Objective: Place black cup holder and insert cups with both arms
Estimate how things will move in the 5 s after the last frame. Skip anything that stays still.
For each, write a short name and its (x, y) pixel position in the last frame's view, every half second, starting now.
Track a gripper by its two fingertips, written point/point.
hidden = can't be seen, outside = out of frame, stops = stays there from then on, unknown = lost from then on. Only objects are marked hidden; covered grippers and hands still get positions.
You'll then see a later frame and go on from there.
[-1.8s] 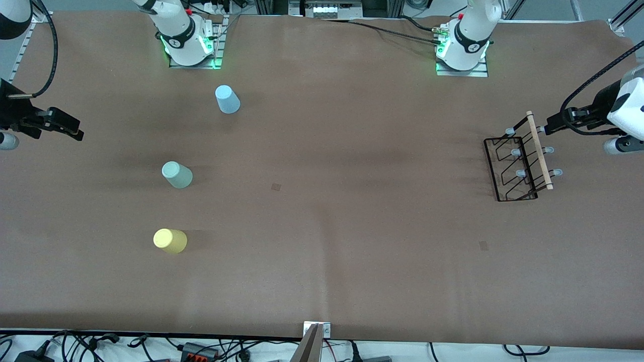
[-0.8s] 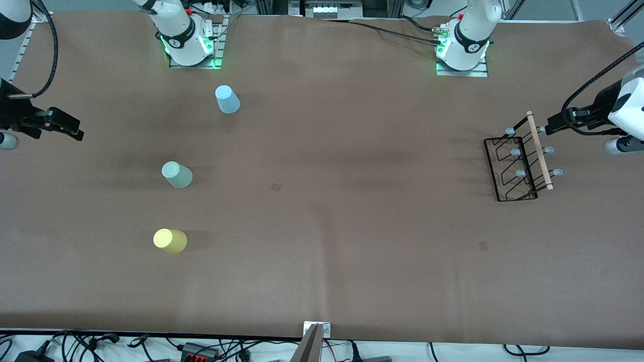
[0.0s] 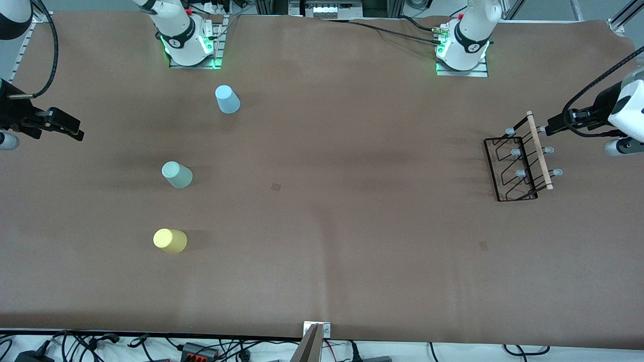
black wire cup holder with wooden handle: (520, 162) (520, 162) (520, 162) (520, 162) (520, 162) (520, 162) (518, 161) (505, 157) (493, 152) (464, 149) (394, 152)
robot's left gripper: (547, 135)/(585, 130) (550, 156)/(584, 154) (537, 156)/(566, 156) (527, 145)/(554, 145) (526, 144)/(543, 144) (526, 143)/(541, 144) (531, 142)/(539, 143) (533, 142)/(538, 142) (528, 134)/(533, 135) (476, 130)/(482, 131) (395, 138)/(400, 138)
robot's right gripper: (41, 136)/(80, 137) (41, 136)/(80, 138) (63, 148)/(100, 149) (86, 157)/(121, 157) (102, 167)/(134, 167) (124, 170)/(155, 170) (141, 168)/(170, 167) (153, 173)/(180, 174) (154, 172)/(181, 174) stops

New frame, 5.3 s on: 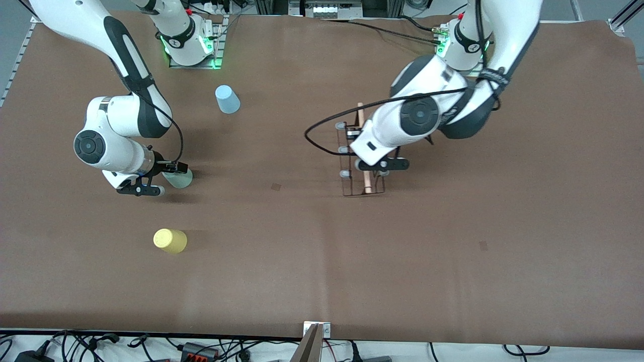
black wire cup holder with wooden handle: (362, 154) (340, 149) (337, 149) stops
pale green cup: (177, 175) (177, 175) (172, 183) (161, 190) (177, 189) (193, 188) (213, 183) (254, 163) (296, 132) hidden hidden
robot's left gripper: (358, 138)/(363, 138) (336, 131)/(341, 132) (333, 132)/(338, 132) (331, 131)/(336, 132) (325, 130)/(342, 131) (347, 127)/(377, 127) (457, 135)/(491, 134) (511, 139)/(547, 135) (513, 138)/(549, 134) (514, 134)/(552, 129) (504, 125)/(543, 122)
robot's right gripper: (159, 169)/(183, 171) (163, 170)/(180, 171) (157, 176)/(175, 177) (144, 184)/(164, 184) (162, 185)/(183, 183) (175, 183)/(196, 180) (195, 178)/(216, 173) (236, 159)/(257, 153) (279, 128)/(298, 122) (297, 112)/(316, 107) (298, 112)/(318, 107)

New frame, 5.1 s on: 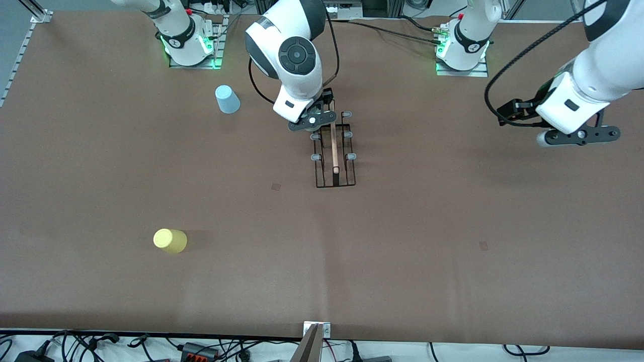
robot's left gripper: (501, 124)/(540, 122) (481, 116)/(520, 116) (472, 111)/(511, 113) (463, 104)/(501, 107) (461, 111)/(499, 114) (471, 120)/(509, 121) (509, 134)/(546, 129) (518, 140)/(554, 134) stops
robot's right gripper: (298, 112)/(318, 107) (300, 116)/(319, 111) (301, 119)/(319, 115) (302, 123)/(321, 119) (300, 124)/(329, 118) (281, 134)/(312, 131) (207, 172)/(240, 179) (163, 207)/(192, 218) (149, 226)/(178, 233) (145, 238)/(173, 243) (149, 240)/(177, 243)

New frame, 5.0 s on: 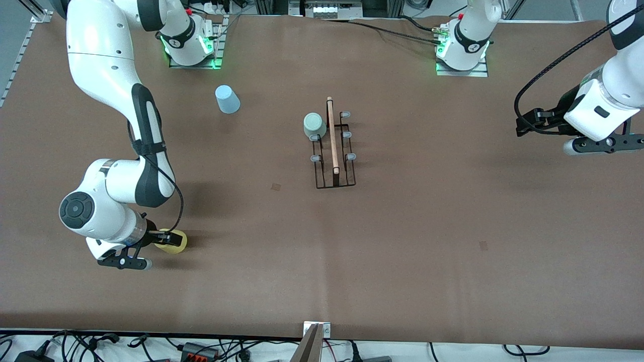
yellow cup: (170, 240) (170, 240) (170, 240) (171, 241) (186, 231) (209, 214) (280, 179) (300, 167) (313, 161) stops
robot's right gripper: (149, 240)/(177, 243) (151, 239)/(179, 241) (149, 239)/(176, 241) (155, 242)/(174, 243) (162, 236)/(181, 237) (192, 216)/(214, 214) (266, 178)/(287, 175) (293, 161)/(315, 160) (302, 161)/(323, 159) stops

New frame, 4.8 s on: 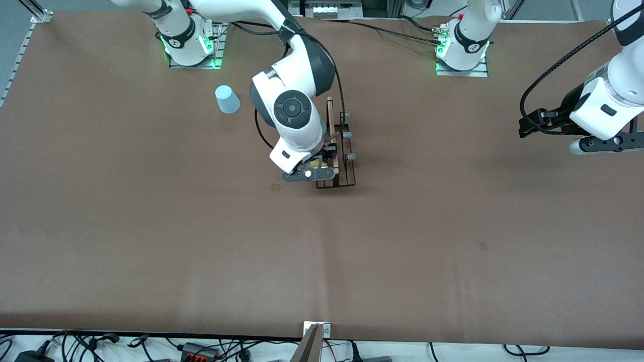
robot's right gripper: (303, 162)/(323, 160) (303, 163)/(323, 161) (304, 164)/(324, 162) (298, 164)/(328, 163) (280, 162)/(312, 163) (240, 167)/(273, 171) (224, 170)/(259, 175) (199, 179)/(232, 186) (141, 189)/(176, 196) (72, 184)/(108, 192) (32, 179)/(71, 183)

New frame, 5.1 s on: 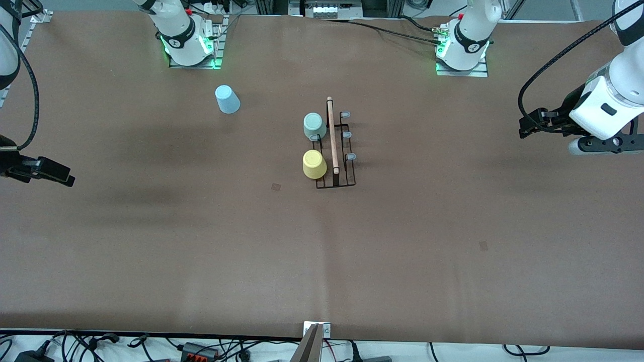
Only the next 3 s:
robot's right gripper: (31, 179)/(71, 182) (27, 156)/(67, 160) (35, 147)/(74, 151) (36, 142)/(76, 144) stops

